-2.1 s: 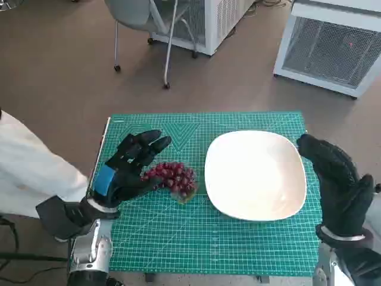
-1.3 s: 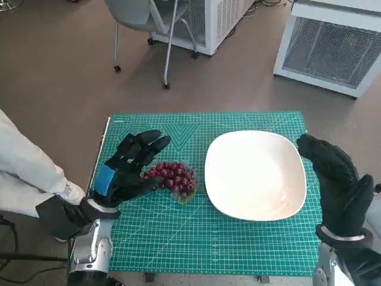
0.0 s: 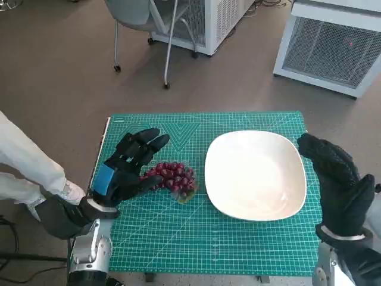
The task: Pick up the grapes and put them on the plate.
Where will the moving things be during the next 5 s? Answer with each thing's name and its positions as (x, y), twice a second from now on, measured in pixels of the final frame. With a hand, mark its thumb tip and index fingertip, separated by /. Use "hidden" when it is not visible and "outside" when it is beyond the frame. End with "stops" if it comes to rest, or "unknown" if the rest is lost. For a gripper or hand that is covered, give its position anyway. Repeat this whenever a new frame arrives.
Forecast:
bunch of red grapes: (170, 179) (170, 179) (170, 179) (170, 179) (170, 179) (170, 179) (170, 179) (171, 178) (170, 175) (169, 173) (170, 171)
left black robot hand: (162, 178)/(158, 130) (169, 185)/(171, 137) (167, 201)/(183, 153) (174, 199)/(188, 151) (176, 195)/(190, 155) (177, 190)/(192, 150) (177, 190)/(192, 150) (178, 187)/(193, 155) (178, 182)/(192, 160) (177, 180)/(192, 161) (178, 178)/(193, 159)

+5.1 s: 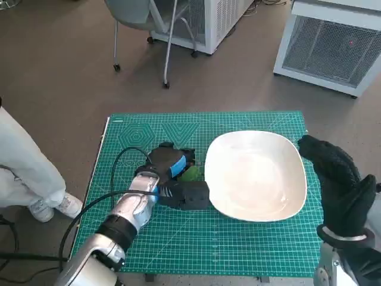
bunch of red grapes: (170, 171) (177, 165) (185, 159) (205, 157) (244, 162) (264, 167) (268, 172) (268, 176) (267, 179) stops
left black robot hand: (178, 178)/(193, 159) (184, 172)/(200, 149) (190, 166)/(208, 138) (209, 164)/(228, 135) (247, 169)/(269, 141) (266, 173)/(290, 146) (269, 177)/(294, 147) (268, 179)/(295, 142) (267, 181)/(296, 138) (264, 174)/(287, 123) (239, 156)/(248, 101)
right black-gloved robot hand: (371, 176)/(304, 138) (371, 176)/(304, 137) (371, 176)/(304, 137) (372, 178)/(305, 137) (376, 181)/(308, 138) (380, 184)/(313, 141) (380, 185)/(316, 143) (380, 185)/(316, 143) (380, 185)/(316, 143) (380, 183)/(316, 142) (379, 182)/(313, 140)

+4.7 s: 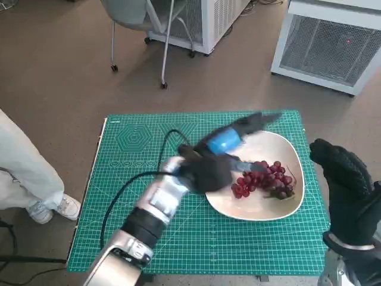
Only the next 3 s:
left black robot hand: (263, 168)/(280, 114) (223, 148)/(226, 92) (176, 161)/(171, 102) (166, 169)/(160, 109) (158, 170)/(154, 110) (153, 169)/(148, 109) (152, 169)/(148, 109)
right black-gloved robot hand: (379, 182)/(316, 141) (379, 182)/(311, 139) (380, 185)/(310, 142) (380, 190)/(311, 145) (380, 195)/(309, 148) stops

